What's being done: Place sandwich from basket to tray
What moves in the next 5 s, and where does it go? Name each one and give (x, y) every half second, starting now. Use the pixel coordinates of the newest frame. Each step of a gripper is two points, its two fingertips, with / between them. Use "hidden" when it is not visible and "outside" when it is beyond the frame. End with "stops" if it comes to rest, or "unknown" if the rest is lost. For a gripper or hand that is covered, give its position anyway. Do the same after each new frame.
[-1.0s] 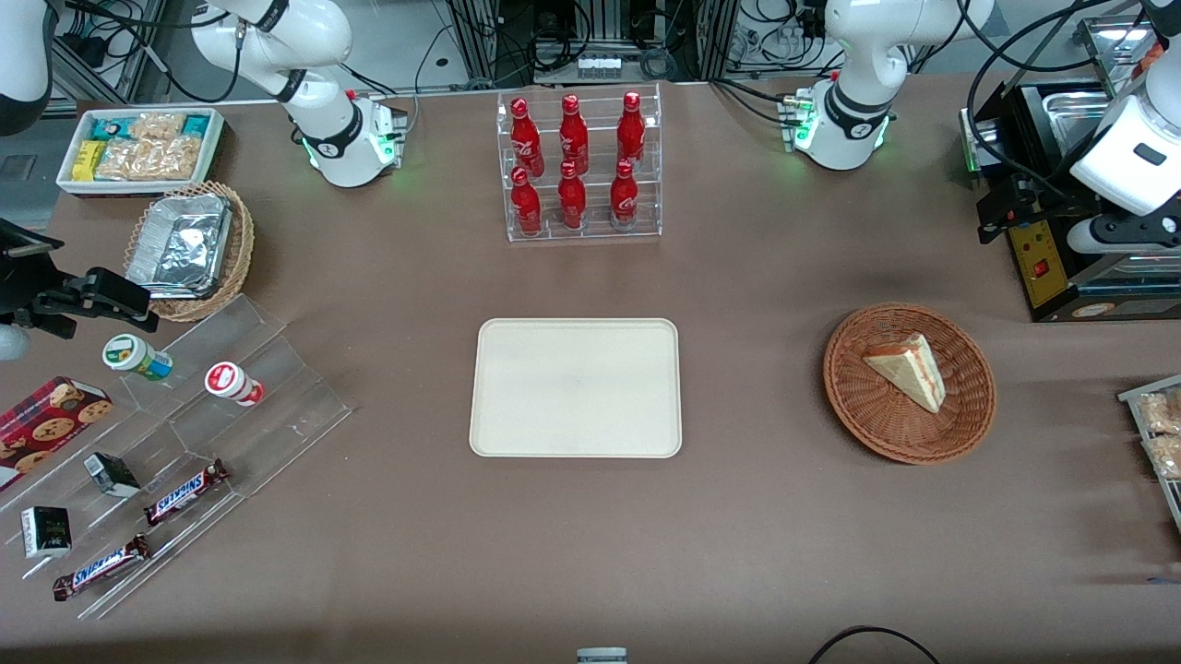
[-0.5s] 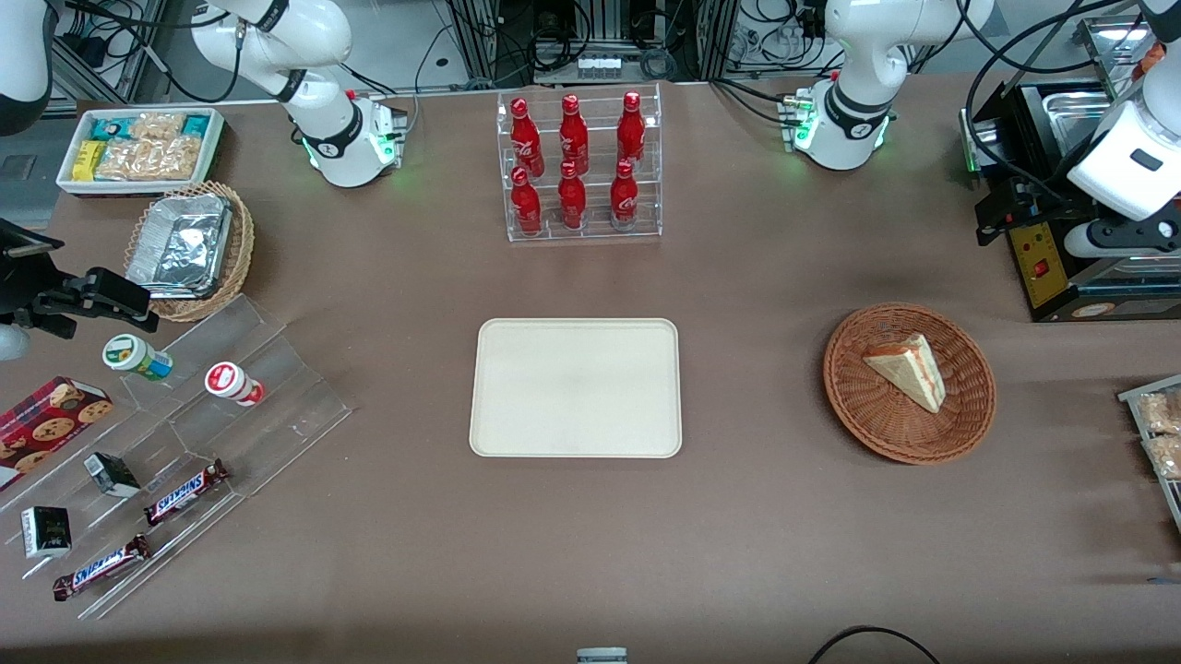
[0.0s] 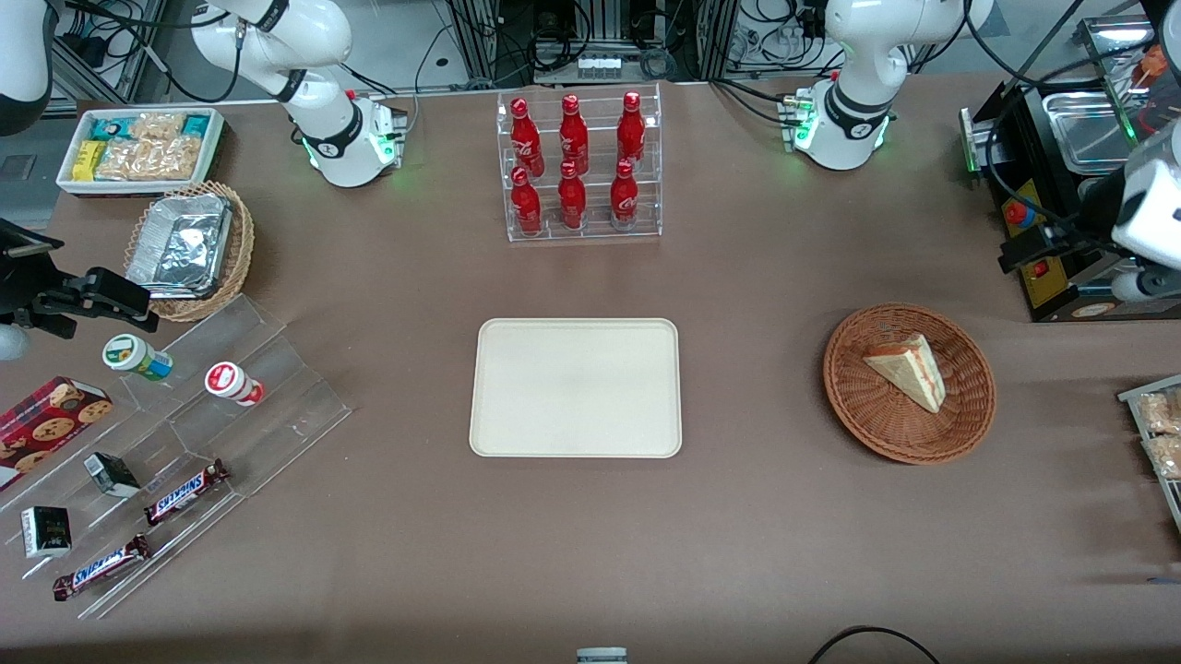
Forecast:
triangular sandwich: (910, 371) (910, 371) (910, 371) (910, 371) (910, 371) (910, 371) (910, 369) (885, 375) (799, 390) (679, 393) (642, 395)
gripper: (1005, 266)/(1074, 248) (1006, 311)/(1058, 277) (968, 362)/(997, 318) (934, 379)/(955, 335) (915, 386)/(935, 345) (899, 381)/(918, 347) (898, 374)/(912, 352) (886, 370)/(899, 357) (791, 384)/(808, 376) (671, 368)/(691, 365) (638, 378)/(656, 377)

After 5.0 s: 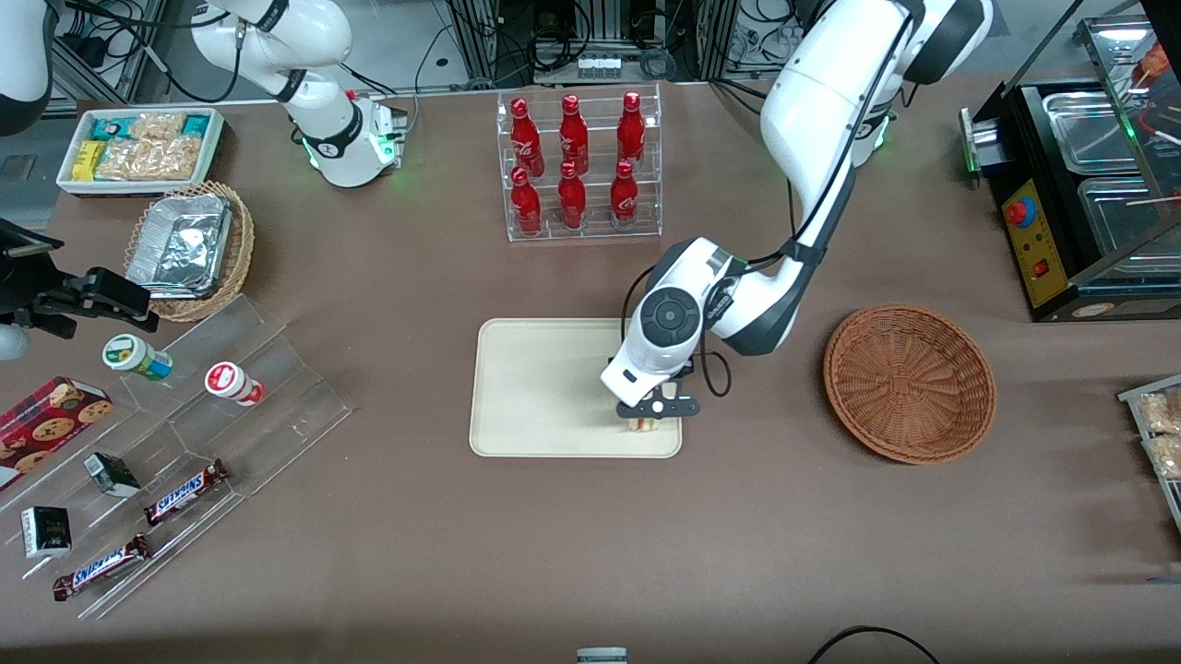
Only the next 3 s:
gripper: (637, 378)/(655, 377) (625, 381)/(643, 381) (617, 383)/(653, 383) (684, 405)/(739, 394) (815, 398)/(871, 380) (908, 329)/(972, 314) (972, 258)/(1046, 252)

